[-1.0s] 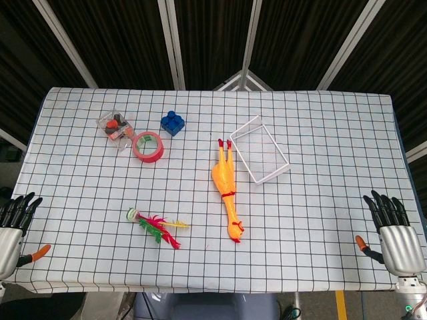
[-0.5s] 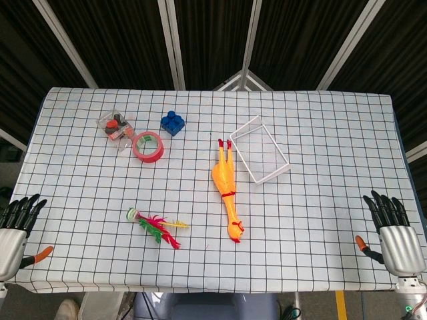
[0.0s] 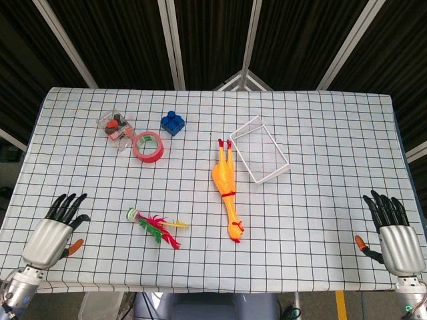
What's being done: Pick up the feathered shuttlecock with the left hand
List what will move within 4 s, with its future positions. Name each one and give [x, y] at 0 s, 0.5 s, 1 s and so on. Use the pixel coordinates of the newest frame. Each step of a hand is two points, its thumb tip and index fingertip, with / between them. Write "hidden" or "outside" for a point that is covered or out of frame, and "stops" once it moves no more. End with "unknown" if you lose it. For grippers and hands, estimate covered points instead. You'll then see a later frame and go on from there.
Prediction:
feathered shuttlecock: [155, 226] [155, 226] [155, 226] [155, 226] [155, 227] [152, 224] [139, 209] [139, 203] [140, 207]
left robot hand: [82, 241]/[89, 219] [131, 238]/[140, 223] [155, 241]/[162, 228] [157, 241]/[163, 229] [155, 237]/[160, 227] [152, 223]/[153, 218] [141, 210]/[143, 205] [137, 210]/[139, 205] [138, 219]/[146, 185]

